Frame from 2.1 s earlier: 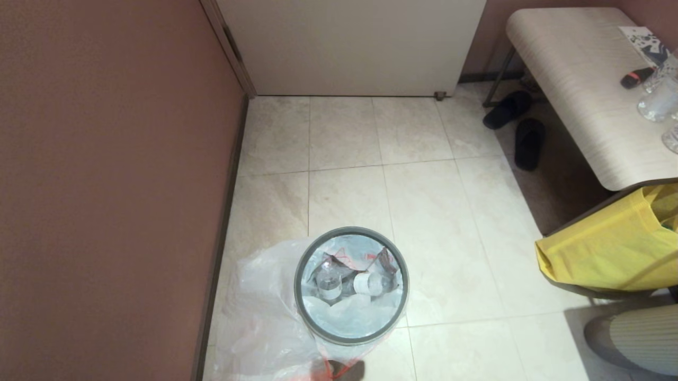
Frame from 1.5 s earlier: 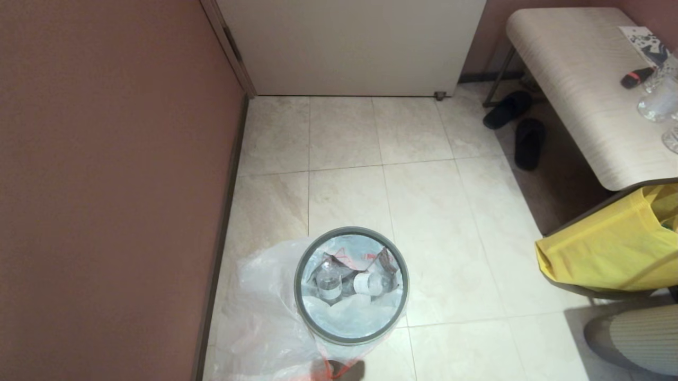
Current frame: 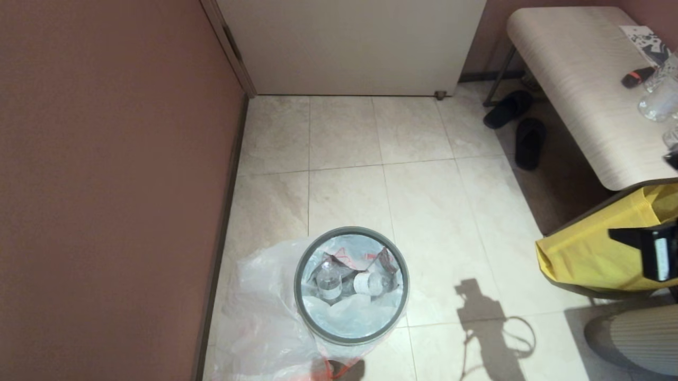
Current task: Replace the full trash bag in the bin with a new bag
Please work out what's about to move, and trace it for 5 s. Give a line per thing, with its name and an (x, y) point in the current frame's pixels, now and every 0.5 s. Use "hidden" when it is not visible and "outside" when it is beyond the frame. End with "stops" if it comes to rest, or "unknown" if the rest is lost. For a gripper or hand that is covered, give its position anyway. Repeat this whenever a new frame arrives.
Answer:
gray bin rim ring: (351, 286) (351, 286) (351, 286) (351, 286) (350, 286) (351, 290) (357, 303) (353, 285) (349, 269) stops
black round trash bin: (351, 289) (351, 289) (351, 289) (351, 289) (350, 289) (351, 293) (358, 304) (355, 290) (352, 277) (350, 274) (350, 271)
filled white drawstring trash bag: (351, 293) (351, 293) (351, 293) (351, 293) (350, 293) (351, 297) (358, 307) (356, 293) (354, 280) (351, 277) (350, 275)
robot's right gripper: (635, 233) (493, 257) (440, 270) (411, 270) (407, 271) (409, 273) (414, 273) (413, 257) (405, 241) (405, 239) (406, 247)

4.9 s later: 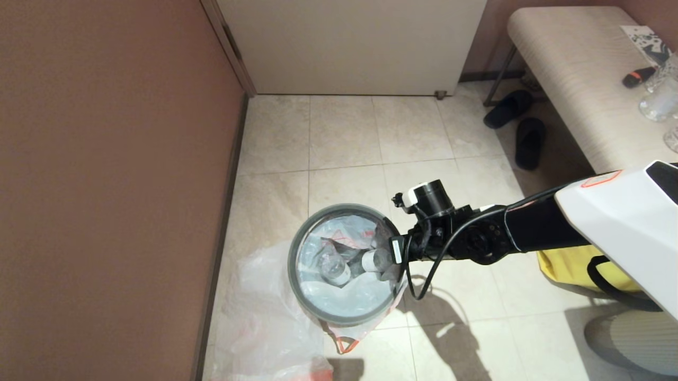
gray bin rim ring: (345, 265) (361, 262) (372, 258) (376, 256) (376, 256) (376, 256) (375, 257) (379, 258) (383, 253) (386, 245) (413, 229)
black round trash bin: (349, 272) (362, 268) (371, 264) (375, 262) (375, 262) (375, 263) (375, 264) (379, 264) stops
filled white drawstring trash bag: (349, 275) (362, 271) (371, 266) (375, 265) (375, 265) (375, 265) (375, 266) (379, 267) stops
robot's right gripper: (405, 245) (410, 254) (431, 258) (443, 249) (439, 239) (435, 240) (435, 245) (438, 240) (446, 229) (456, 219) (481, 200)

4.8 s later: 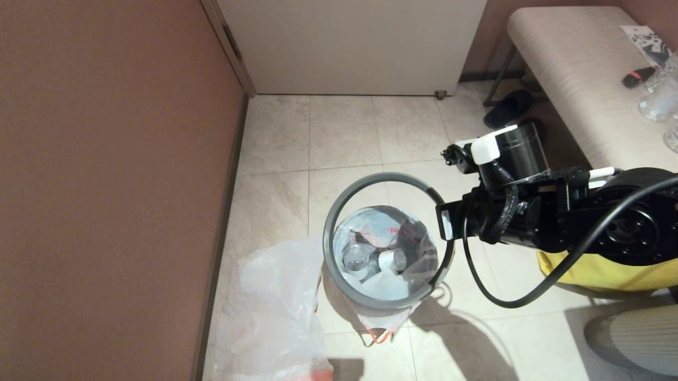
gray bin rim ring: (388, 240) (450, 213) (494, 200) (498, 217) (488, 244) (481, 252) (474, 260) (468, 266) stops
robot's right gripper: (457, 210) (532, 190) (583, 190) (568, 208) (539, 237) (521, 260) (534, 271) (557, 274) (571, 276) (547, 292) (490, 305)

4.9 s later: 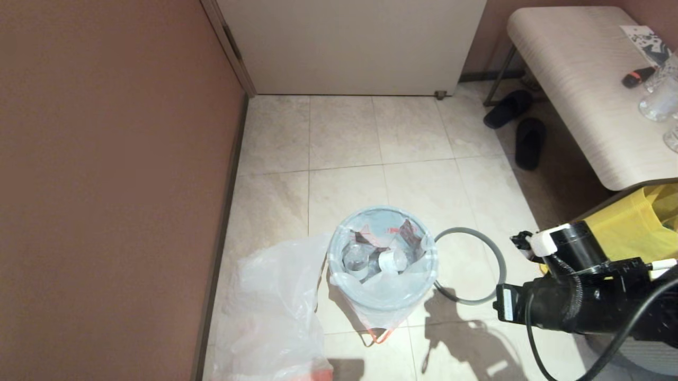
black round trash bin: (382, 264) (382, 264) (382, 262) (375, 252) (368, 243) (364, 236) stops
filled white drawstring trash bag: (382, 267) (382, 267) (382, 265) (375, 255) (368, 244) (364, 237) stops
robot's right gripper: (508, 305) (457, 314) (445, 314) (431, 302) (415, 272) (424, 235) (433, 253) (411, 281) (400, 297) (394, 296) (398, 291)

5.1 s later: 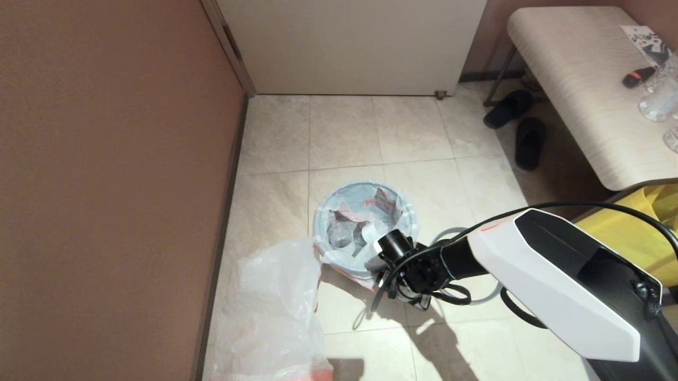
black round trash bin: (366, 234) (365, 233) (364, 232) (364, 232) (364, 232) (366, 232) (360, 232) (365, 238) (381, 250) (389, 256) (392, 255)
filled white drawstring trash bag: (366, 234) (365, 232) (364, 231) (364, 231) (364, 229) (365, 229) (359, 224) (363, 228) (377, 248) (382, 256) (383, 253)
robot's right gripper: (401, 289) (404, 291) (403, 285) (404, 284) (406, 274) (403, 262) (391, 235) (386, 230) (423, 251) (424, 251) (428, 233)

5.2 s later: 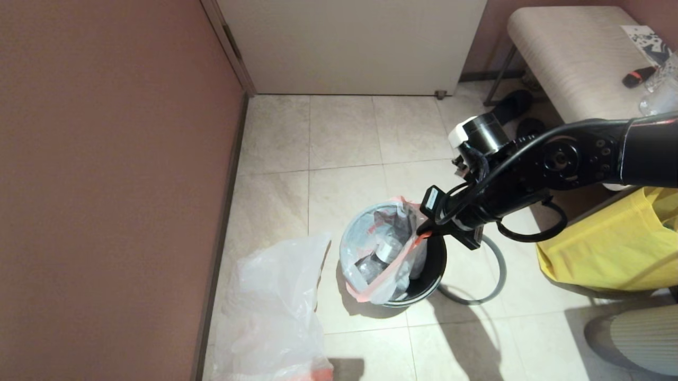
filled white drawstring trash bag: (383, 251) (383, 247) (383, 240) (385, 228) (386, 210) (391, 180) (443, 160) (499, 141) (535, 132) (515, 149) (495, 166)
robot's right gripper: (427, 227) (412, 213) (411, 175) (416, 143) (418, 89) (432, 3) outside outside outside (588, 43) (552, 100)

